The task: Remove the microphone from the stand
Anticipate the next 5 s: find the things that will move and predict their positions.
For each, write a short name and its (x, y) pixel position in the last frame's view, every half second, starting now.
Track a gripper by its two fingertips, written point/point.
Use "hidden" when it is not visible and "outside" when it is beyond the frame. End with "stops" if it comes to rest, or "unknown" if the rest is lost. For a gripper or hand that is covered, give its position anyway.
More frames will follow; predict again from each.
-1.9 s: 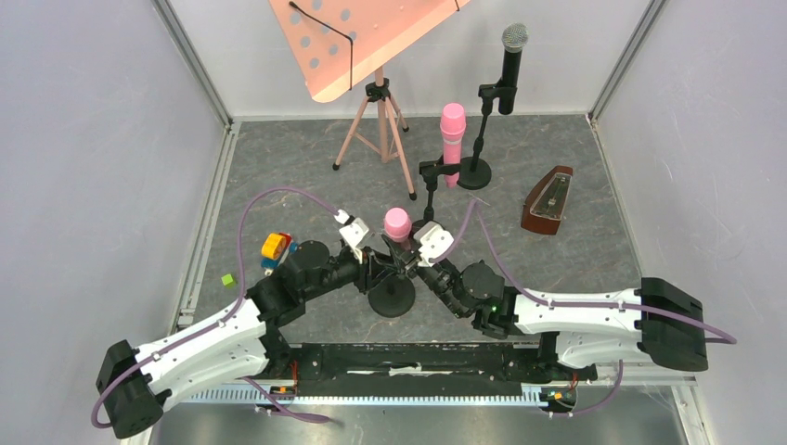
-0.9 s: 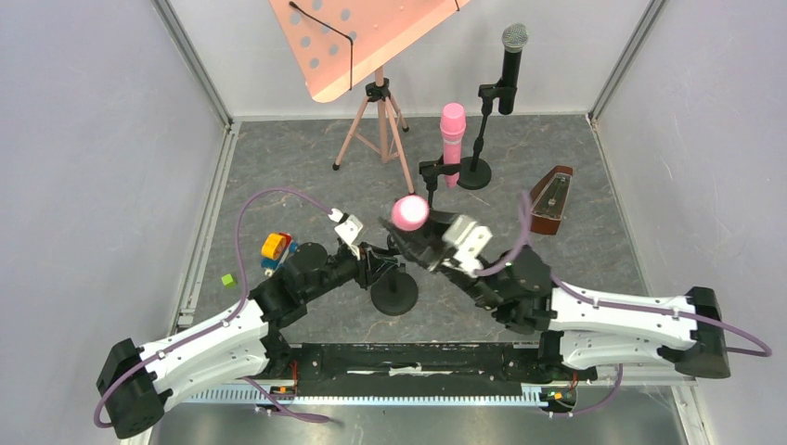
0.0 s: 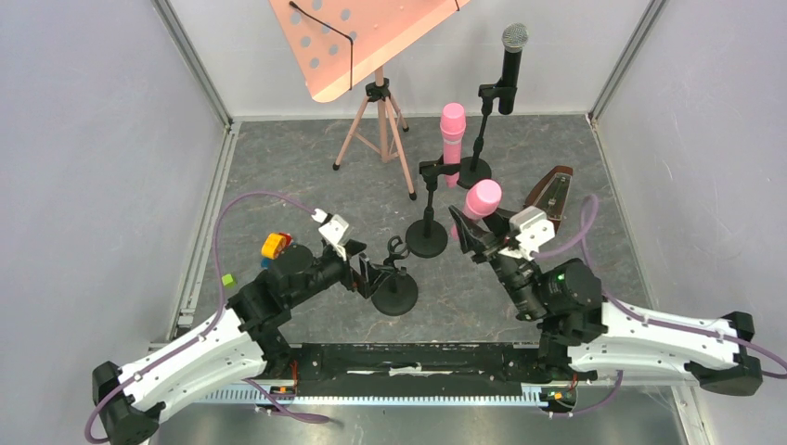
pink microphone: (476, 209) (465, 232) (485, 238) (496, 245) (505, 250) (510, 250) stops
black microphone stand with ring clip: (395, 279) (395, 279) (395, 279) (395, 279) (395, 279) (395, 279) (395, 279) (395, 279) (395, 279) (395, 276) (387, 260)
robot's left gripper: (366, 245)/(392, 266) (353, 236)/(381, 253) (357, 239)/(386, 256) (343, 236)/(373, 254) (353, 241)/(382, 260) (364, 248)/(389, 270) (371, 255)/(395, 276) (378, 251)/(403, 271) (386, 262)/(406, 279) (388, 271)/(400, 280) (382, 263)/(387, 265)
robot's right gripper: (451, 204)/(466, 195) (451, 235)/(464, 225) (475, 237)/(487, 231) (490, 244)/(501, 242) (497, 248)/(509, 246) (504, 244)/(516, 242) (505, 247)/(523, 242) (488, 236)/(508, 231) (475, 256)/(493, 252) stops

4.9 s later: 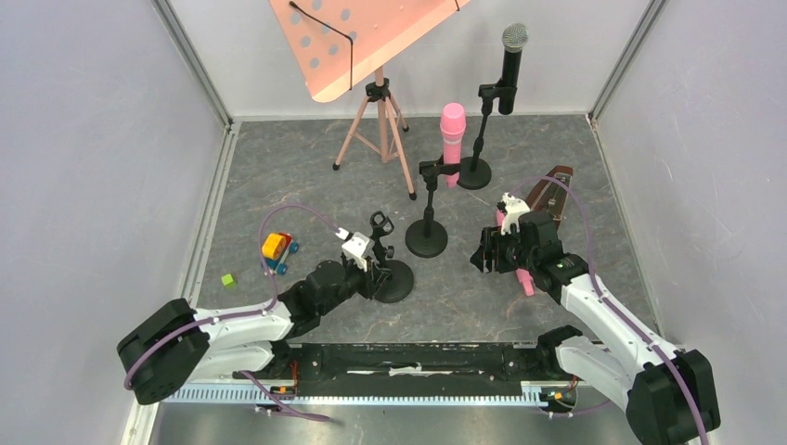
black microphone stand with ring clip: (389, 262) (376, 246) (340, 215) (331, 203) stops
pink microphone: (453, 143) (453, 143) (453, 143) (453, 143) (453, 143) (453, 143) (452, 147) (450, 160) (444, 177) (433, 195) (433, 195)
black microphone stand with clamp: (429, 214) (429, 214) (429, 214) (429, 214) (429, 214) (429, 214) (429, 218) (427, 229) (421, 245) (412, 262) (412, 262)
robot's left gripper: (385, 265)/(389, 267) (371, 249)/(376, 251) (335, 220)/(340, 220) (322, 207)/(334, 205) (326, 216)/(350, 214) (399, 225)/(420, 238) (425, 206)/(442, 219) (434, 208)/(439, 213) (419, 242)/(424, 248) (402, 247)/(420, 271) (404, 232)/(422, 260)
robot's right gripper: (472, 259)/(490, 255) (472, 260)/(490, 256) (466, 259)/(484, 255) (463, 262)/(480, 258) (462, 261)/(479, 256) (462, 260)/(480, 254) (465, 263)/(483, 258) (464, 263)/(482, 258) (460, 263)/(475, 253) (451, 278)/(465, 260) (442, 278)/(457, 261)

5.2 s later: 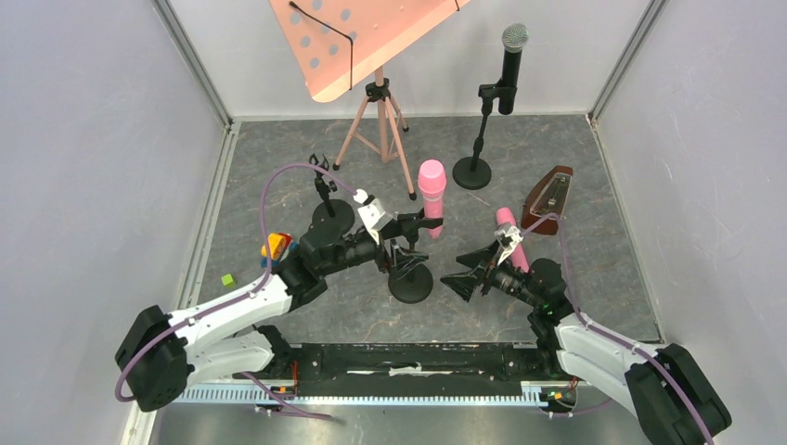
pink microphone: (433, 195) (434, 191) (428, 189) (418, 186) (415, 189) (403, 191) (406, 191) (411, 190) (409, 190) (395, 198) (391, 198)
robot's left gripper: (413, 229)/(428, 254) (423, 242)/(426, 246) (422, 245)/(424, 248) (416, 241)/(418, 243) (412, 238)/(414, 241) (404, 239)/(407, 241) stops
robot's right gripper: (441, 278)/(455, 259) (431, 277)/(440, 263) (411, 275)/(418, 259) (400, 263)/(403, 257) (393, 260)/(400, 254) (385, 271)/(406, 251) (407, 283)/(416, 262) (397, 271)/(401, 259) (393, 266)/(396, 260) (397, 256)/(403, 252) (400, 263)/(411, 251)

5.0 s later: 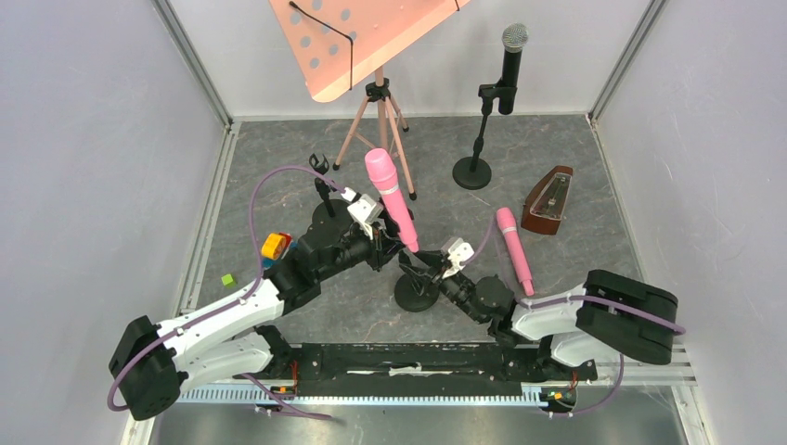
pink microphone: (391, 198) (393, 198) (400, 202) (410, 202) (402, 194) (395, 189) (407, 194) (410, 198) (402, 193) (394, 194) (396, 199)
black microphone stand with clamp: (406, 262) (406, 263) (399, 267) (396, 273) (395, 266) (392, 257) (391, 262) (390, 267) (392, 267) (398, 266) (402, 266)
robot's left gripper: (404, 238)/(406, 240) (406, 239)/(408, 241) (402, 236)/(413, 246) (408, 248)/(412, 255) (406, 240)/(411, 245) (396, 228)/(396, 228) (391, 225)/(399, 229) (393, 234)/(407, 245) (396, 251)/(397, 253) (398, 250)/(400, 252) (403, 255)/(405, 257)
robot's right gripper: (400, 263)/(411, 251) (398, 266)/(403, 258) (392, 269)/(394, 262) (392, 279)/(392, 272) (387, 271)/(389, 264) (393, 249)/(400, 245) (389, 252)/(394, 245) (386, 274)/(387, 267) (389, 269)/(389, 262) (395, 266)/(397, 259) (413, 262)/(420, 250)

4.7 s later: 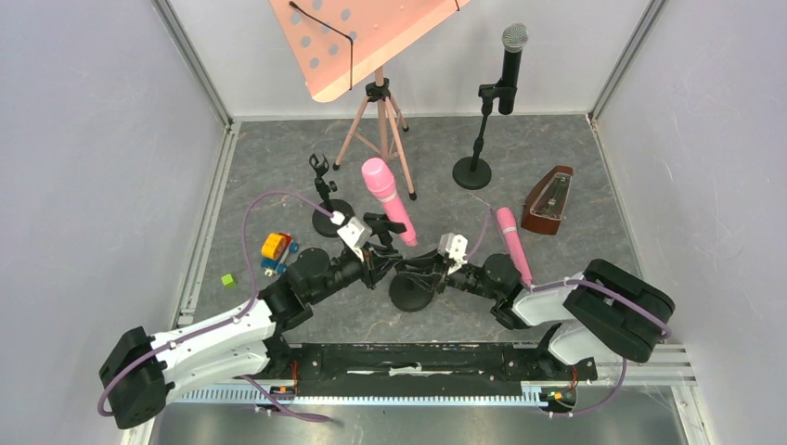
pink microphone: (389, 199) (401, 200) (414, 200) (418, 201) (420, 201) (419, 200) (417, 198) (414, 198) (413, 207) stops
robot's left gripper: (399, 253)/(401, 255) (401, 254)/(404, 256) (401, 250)/(403, 252) (389, 247)/(408, 263) (377, 244)/(402, 272) (378, 226)/(402, 254) (401, 213)/(416, 237) (405, 221)/(413, 234) stops
robot's right gripper: (401, 267)/(403, 260) (419, 256)/(428, 245) (441, 235)/(456, 229) (443, 237)/(461, 226) (440, 250)/(460, 227) (450, 255)/(467, 232) (424, 227)/(448, 205) (396, 215)/(427, 193) (391, 220)/(424, 202) (399, 221)/(430, 206) (398, 221)/(428, 207)

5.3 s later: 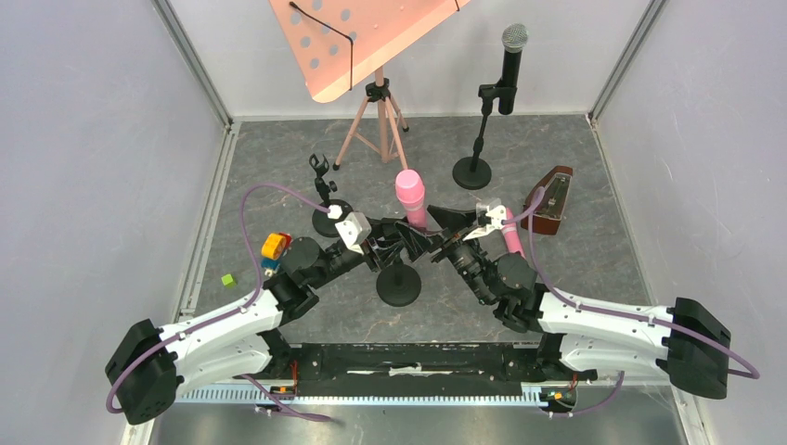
pink microphone: (414, 207) (413, 209) (412, 212) (413, 218) (414, 225) (417, 227) stops
robot's left gripper: (406, 226)/(414, 239) (406, 228)/(415, 242) (403, 234)/(412, 247) (401, 247)/(409, 259) (401, 247)/(409, 260) (400, 248)/(408, 260) (398, 248)/(409, 264) (381, 239)/(402, 270) (380, 221)/(397, 256) (389, 232)/(397, 257) (387, 232)/(395, 255)
robot's right gripper: (398, 222)/(427, 207) (400, 228)/(427, 212) (396, 232)/(424, 216) (391, 244)/(419, 227) (387, 238)/(416, 220) (396, 226)/(412, 216) (406, 216)/(427, 204) (403, 222)/(419, 212) (399, 225)/(415, 214) stops

